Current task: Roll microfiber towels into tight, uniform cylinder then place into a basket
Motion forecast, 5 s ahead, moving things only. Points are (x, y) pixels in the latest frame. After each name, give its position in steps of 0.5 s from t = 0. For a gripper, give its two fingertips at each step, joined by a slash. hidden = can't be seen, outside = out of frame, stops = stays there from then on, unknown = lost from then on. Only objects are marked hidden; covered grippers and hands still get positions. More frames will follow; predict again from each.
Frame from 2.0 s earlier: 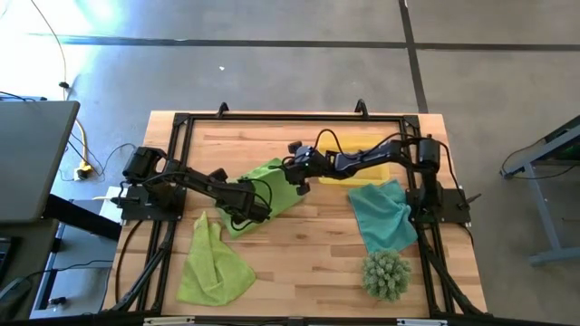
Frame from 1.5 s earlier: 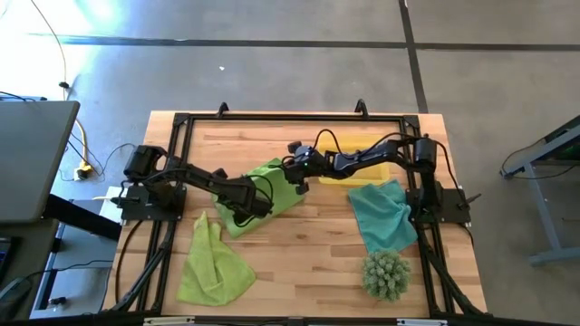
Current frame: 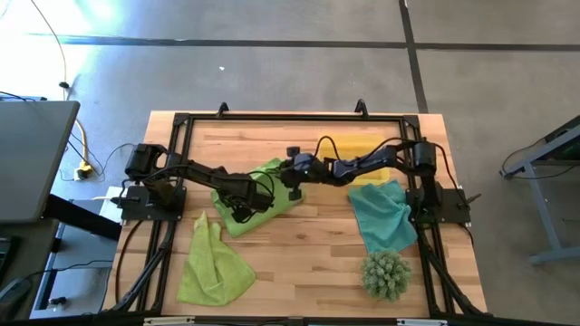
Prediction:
green microfiber towel: (257, 197) (257, 197) (257, 197) (257, 197) (257, 197) (261, 200) (268, 203) (271, 205) (271, 204) (276, 202) (282, 199)
robot's left gripper: (226, 194)/(226, 194) (225, 191)/(227, 193) (207, 184)/(211, 189) (238, 204)/(241, 209) (245, 211)/(247, 216) (255, 218)/(258, 223) (273, 231)/(274, 237) (257, 218)/(257, 223) (256, 221)/(256, 226) (262, 227)/(263, 233) (258, 224)/(256, 229)
robot's right gripper: (274, 177)/(274, 169) (275, 182)/(275, 175) (282, 187)/(282, 180) (286, 183)/(286, 176) (291, 183)/(291, 176) (294, 203)/(294, 196) (295, 170)/(294, 163) (297, 199)/(297, 192) (293, 211)/(293, 204) (301, 200)/(300, 194) (313, 212)/(310, 205)

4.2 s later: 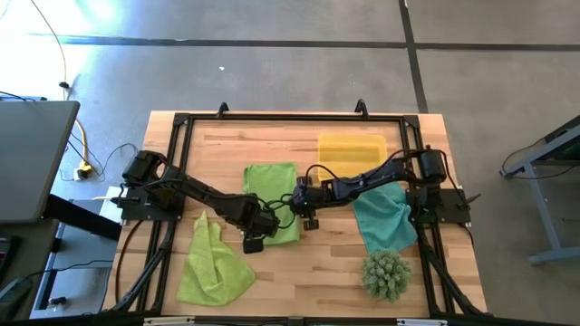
green microfiber towel: (271, 204) (279, 201) stops
robot's left gripper: (257, 223)/(258, 229) (259, 226)/(259, 232) (261, 225)/(259, 230) (270, 229)/(268, 236) (249, 239)/(248, 243) (262, 228)/(262, 233) (270, 233)/(265, 243) (274, 235)/(270, 244) (269, 236)/(266, 245) stops
robot's right gripper: (296, 208)/(295, 201) (309, 203)/(307, 196) (313, 217)/(311, 210) (316, 222)/(315, 215) (323, 232)/(322, 224) (326, 226)/(324, 219) (319, 230)/(317, 222) (318, 236)/(315, 227) (319, 234)/(313, 226) stops

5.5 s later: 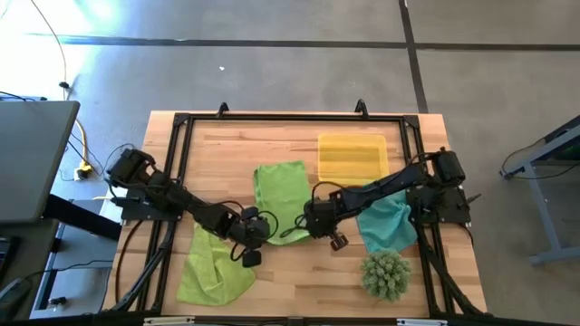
green microfiber towel: (284, 202) (285, 202) (285, 200) (285, 199) (286, 198) (287, 198) (288, 196) stops
robot's left gripper: (267, 240)/(267, 242) (264, 237)/(264, 239) (264, 229)/(264, 229) (266, 220)/(266, 220) (271, 231)/(271, 231) (271, 231)/(271, 232) (281, 234)/(281, 235) (283, 224)/(283, 224) stops
robot's right gripper: (316, 234)/(316, 234) (314, 229)/(314, 229) (312, 219)/(312, 218) (315, 218)/(315, 218) (317, 216)/(317, 215) (318, 210)/(318, 210) (322, 208)/(322, 208) (322, 208)/(322, 208) (331, 209)/(331, 204) (324, 219)/(322, 213) (325, 219)/(323, 213)

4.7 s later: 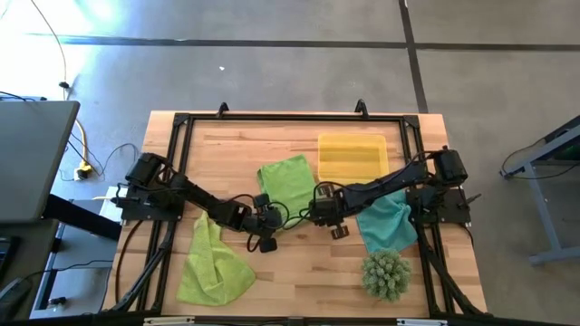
robot's left gripper: (280, 225)/(280, 225) (280, 225)/(280, 225) (280, 225)/(280, 225) (280, 225)/(280, 225) (280, 225)/(281, 225) (281, 224)/(281, 226) (278, 225)/(278, 234) (278, 220)/(278, 227) (278, 236)/(279, 237) (271, 228)/(271, 229) (270, 227)/(270, 227)
robot's right gripper: (325, 217)/(323, 211) (324, 219)/(323, 213) (323, 217)/(321, 210) (318, 221)/(315, 210) (320, 215)/(319, 207) (321, 214)/(321, 214) (320, 214)/(320, 214) (318, 213)/(318, 213) (321, 226)/(321, 225) (316, 224)/(316, 223) (314, 219)/(315, 215)

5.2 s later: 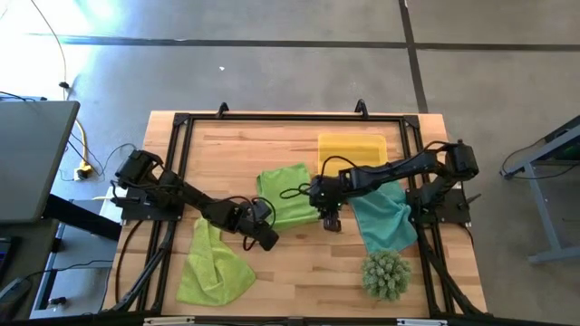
robot's left gripper: (270, 226)/(270, 227) (269, 227)/(270, 227) (269, 227)/(270, 227) (270, 227)/(270, 227) (271, 227)/(271, 228) (269, 226)/(271, 230) (262, 226)/(262, 233) (272, 225)/(272, 234) (272, 217)/(273, 225) (272, 228)/(273, 229) (273, 242)/(273, 242)
robot's right gripper: (318, 220)/(318, 213) (310, 228)/(308, 221) (313, 218)/(312, 211) (315, 216)/(313, 209) (312, 220)/(311, 213) (315, 220)/(314, 216) (315, 219)/(315, 218) (314, 218)/(314, 218) (313, 217)/(313, 217) (314, 216)/(314, 211) (319, 235)/(315, 230)

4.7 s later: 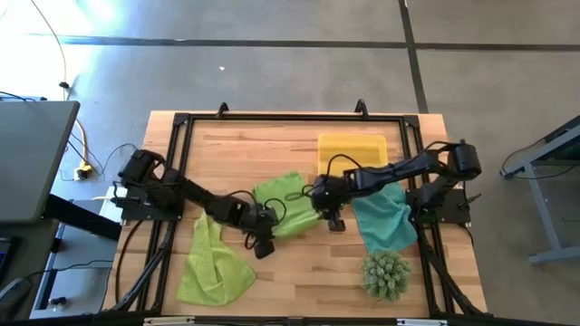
robot's left gripper: (272, 239)/(273, 239) (274, 239)/(274, 239) (274, 238)/(274, 238) (274, 239)/(274, 240) (263, 236)/(264, 240) (273, 239)/(273, 244) (277, 227)/(277, 234) (277, 223)/(278, 230) (276, 218)/(277, 228) (272, 221)/(274, 230) (271, 223)/(273, 231)
robot's right gripper: (318, 220)/(316, 214) (316, 235)/(313, 230) (315, 232)/(311, 224) (314, 228)/(313, 224) (315, 231)/(315, 231) (314, 218)/(314, 218) (314, 213)/(314, 213) (314, 213)/(314, 213) (314, 213)/(314, 213) (315, 215)/(315, 212) (323, 225)/(317, 217)

